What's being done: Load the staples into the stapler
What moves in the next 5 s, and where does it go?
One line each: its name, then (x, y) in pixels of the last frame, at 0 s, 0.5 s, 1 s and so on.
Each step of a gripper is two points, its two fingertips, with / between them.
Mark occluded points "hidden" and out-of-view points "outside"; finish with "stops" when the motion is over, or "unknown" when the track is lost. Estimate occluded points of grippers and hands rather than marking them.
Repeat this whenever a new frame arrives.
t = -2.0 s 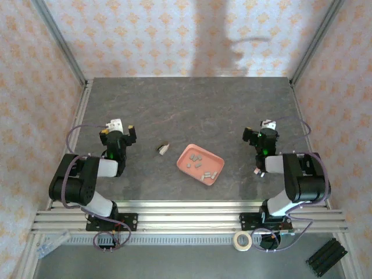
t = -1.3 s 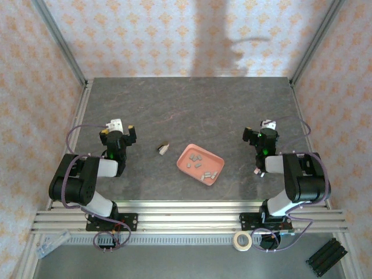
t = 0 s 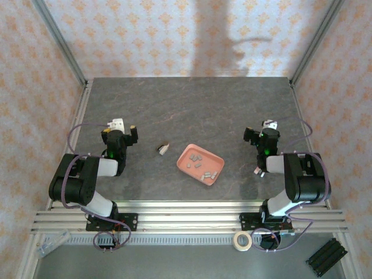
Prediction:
pink tray of staples: (201, 164) (201, 164) (201, 164) (201, 164) (201, 164) (201, 164) (201, 164) (202, 161) (204, 149) (203, 134) (203, 128)
robot's left gripper: (110, 129)/(131, 127) (110, 129)/(130, 127) (116, 113)/(136, 113) (138, 130)/(155, 130) (138, 135)/(155, 133) (137, 138)/(154, 136) (137, 140)/(154, 138) (137, 141)/(154, 139) (131, 141)/(149, 137) (133, 132)/(151, 128) (137, 131)/(154, 128)
robot's right gripper: (251, 129)/(270, 133) (250, 129)/(269, 133) (250, 112)/(270, 114) (212, 135)/(232, 132) (186, 170)/(206, 168) (172, 182)/(193, 180) (173, 185)/(193, 185) (172, 182)/(192, 181) (181, 163)/(200, 164) (187, 144)/(204, 146) (189, 144)/(206, 146)

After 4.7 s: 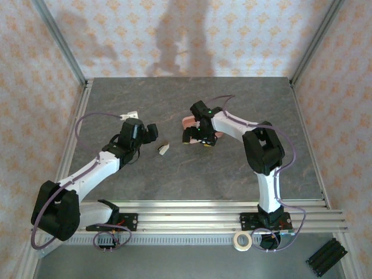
small pink and white stapler: hidden hidden (261, 169) (261, 169) (261, 169) (257, 168) (251, 167) (236, 169) (224, 172) (212, 171) (206, 170)
robot's left gripper: (134, 131)/(152, 127) (138, 131)/(155, 128) (145, 134)/(161, 131) (147, 133)/(163, 130) (148, 134)/(164, 132) (151, 135)/(166, 133) (150, 135)/(166, 132) (148, 138)/(164, 136) (146, 140)/(162, 138) (145, 140)/(161, 139) (142, 140)/(159, 139)
robot's right gripper: (187, 142)/(204, 144) (198, 142)/(215, 146) (250, 153)/(264, 165) (256, 156)/(271, 166) (255, 162)/(267, 169) (252, 167)/(263, 173) (249, 167)/(254, 170) (234, 167)/(237, 170) (223, 168)/(224, 173) (211, 172)/(213, 176) (206, 170)/(208, 174)

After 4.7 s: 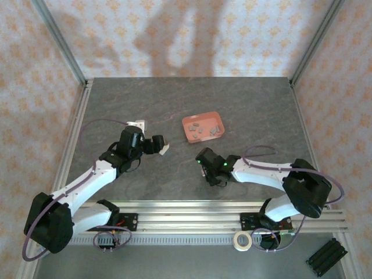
small pink and white stapler: (208, 171) (206, 169) (204, 167) (198, 162) (187, 154) (185, 151) hidden (209, 157) stops
robot's left gripper: (145, 139)/(161, 138) (141, 140)/(158, 139) (143, 143)/(159, 142) (158, 147)/(169, 148) (174, 152)/(184, 157) (181, 152)/(187, 155) (184, 152)/(185, 153) (184, 152)/(185, 153) (183, 154)/(184, 156) (179, 154)/(181, 156) (177, 153)/(180, 155)
robot's right gripper: (207, 169)/(209, 174) (205, 170)/(207, 176) (203, 167)/(204, 172) (199, 157)/(200, 161) (185, 146)/(186, 150) (184, 146)/(185, 150) (184, 144)/(186, 150) (189, 145)/(195, 155) (204, 141)/(218, 144) (202, 154)/(217, 152) (200, 155)/(213, 148)

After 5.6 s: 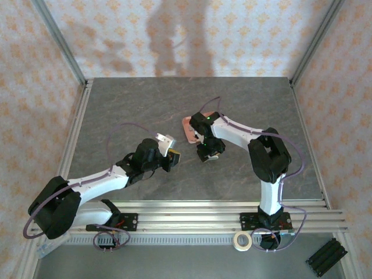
small pink and white stapler: (211, 155) (212, 155) (212, 155) (211, 155) (211, 156) (209, 155) (208, 154) (205, 154) (203, 154) (200, 154) (199, 153)
robot's right gripper: (206, 159)/(216, 154) (208, 157)/(217, 152) (210, 158)/(216, 154) (209, 158)/(214, 155) (210, 154)/(215, 152) (215, 154)/(222, 151) (215, 157)/(221, 153) (207, 157)/(214, 153) (209, 160)/(218, 154) (205, 159)/(213, 154) (204, 158)/(210, 154)

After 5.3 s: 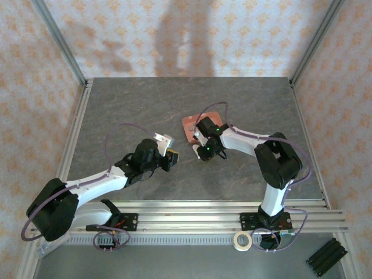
robot's left gripper: (176, 153)/(178, 154) (178, 152)/(182, 154) (184, 157)/(190, 161) (187, 158)/(193, 162) (189, 156)/(195, 160) (182, 151)/(189, 155) (163, 144)/(171, 145) (157, 145)/(165, 146) (158, 147)/(165, 147) (175, 141)/(180, 141) (191, 142)/(195, 143)
robot's right gripper: (203, 156)/(208, 154) (205, 154)/(207, 152) (202, 159)/(203, 159) (200, 161)/(201, 162) (200, 163)/(201, 163) (203, 166)/(207, 166) (196, 152)/(206, 150) (191, 147)/(200, 144) (192, 143)/(195, 142) (200, 137)/(203, 134) (201, 147)/(202, 143)

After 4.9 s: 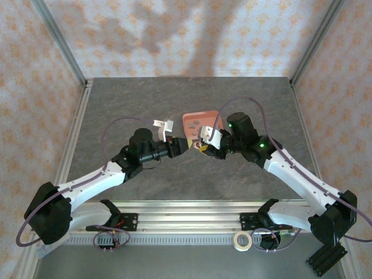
small pink and white stapler: (198, 146) (200, 146) (202, 146) (205, 146) (202, 152) (202, 154) (199, 156) (195, 158) (193, 159) hidden hidden
robot's left gripper: (187, 140)/(192, 141) (193, 145)/(197, 146) (195, 149)/(199, 150) (187, 151)/(192, 154) (188, 149)/(194, 163) (197, 151)/(201, 164) (202, 156)/(203, 159) (185, 153)/(186, 156) (174, 162)/(173, 165) (175, 159)/(174, 162) (178, 159)/(177, 164)
robot's right gripper: (201, 147)/(202, 142) (200, 148)/(201, 143) (199, 147)/(200, 142) (204, 140)/(205, 135) (202, 148)/(202, 144) (201, 150)/(201, 145) (201, 149)/(201, 145) (205, 149)/(211, 141) (211, 141)/(221, 144) (225, 142)/(234, 148) (228, 143)/(236, 149)

